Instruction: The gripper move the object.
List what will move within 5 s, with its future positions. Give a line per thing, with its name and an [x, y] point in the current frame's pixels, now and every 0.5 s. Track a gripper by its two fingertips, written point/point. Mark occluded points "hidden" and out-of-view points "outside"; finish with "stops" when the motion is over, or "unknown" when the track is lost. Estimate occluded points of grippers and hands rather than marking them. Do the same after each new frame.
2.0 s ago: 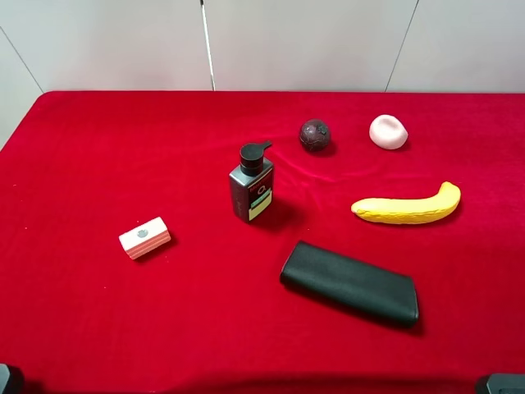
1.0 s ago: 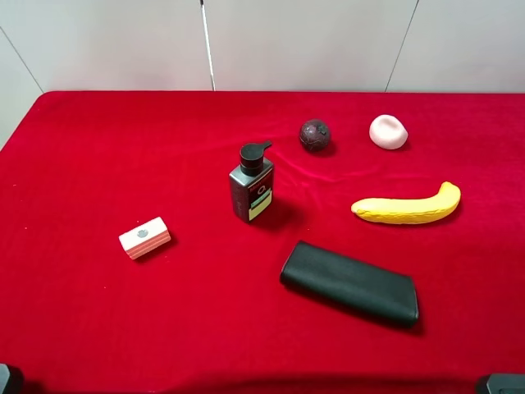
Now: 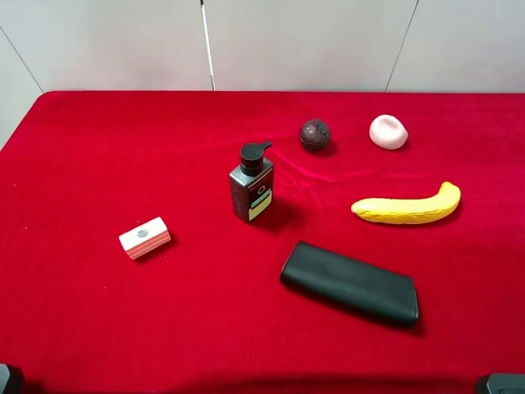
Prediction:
black robot gripper: outside outside [36, 208]/[38, 203] [90, 209]/[92, 204] [139, 210]/[140, 206] [187, 212]/[188, 208] [219, 207]/[221, 203] [244, 199]/[245, 196] [259, 198]/[261, 194] [262, 198]/[266, 193] [258, 207]/[271, 185]

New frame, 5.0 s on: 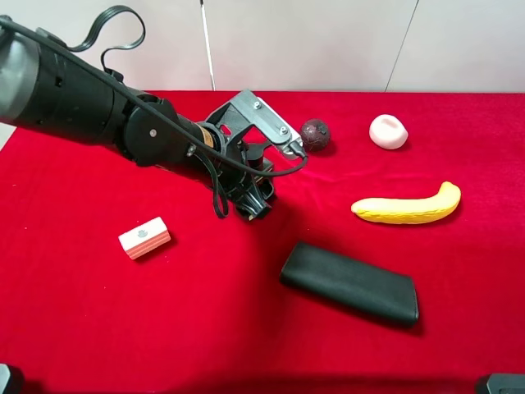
dark pump bottle: [252, 182] [252, 182] [254, 184] [254, 185] [251, 182] [235, 170] [205, 150] [175, 129] [154, 104] [139, 90] [133, 97]
black robot gripper: [258, 207]/[271, 185] [250, 208]/[267, 178] [252, 206]/[266, 180] [252, 206]/[266, 181] [249, 203]/[263, 178] [235, 190]/[248, 165] [209, 168]/[220, 143] [181, 145]/[189, 120] [162, 119]/[168, 95] [149, 105]/[155, 82] [143, 111]/[148, 89]

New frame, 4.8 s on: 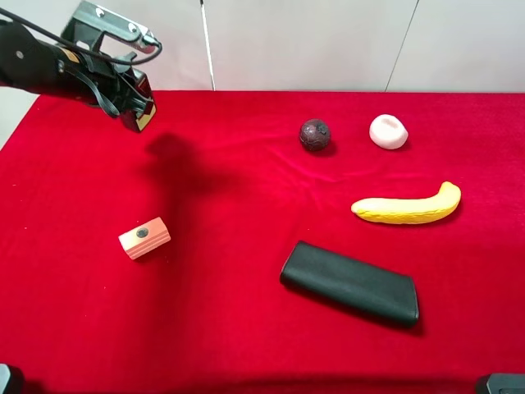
dark pump bottle: [133, 94] [134, 104] [136, 113] [136, 115] [136, 117] stops
black robot gripper: [143, 108]/[148, 86] [145, 118]/[150, 96] [147, 127]/[151, 106] [147, 130]/[152, 108] [147, 131]/[152, 110] [147, 131]/[152, 110] [146, 132]/[152, 106] [145, 126]/[151, 106] [144, 121]/[150, 105] [142, 116]/[147, 105] [104, 119]/[107, 113]

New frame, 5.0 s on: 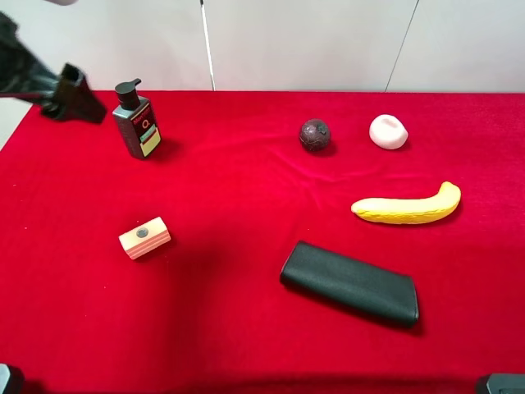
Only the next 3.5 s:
black robot gripper: [101, 119]/[103, 113] [56, 191]/[58, 186] [18, 251]/[19, 246] [12, 247]/[13, 242] [15, 238]/[16, 233] outside outside outside

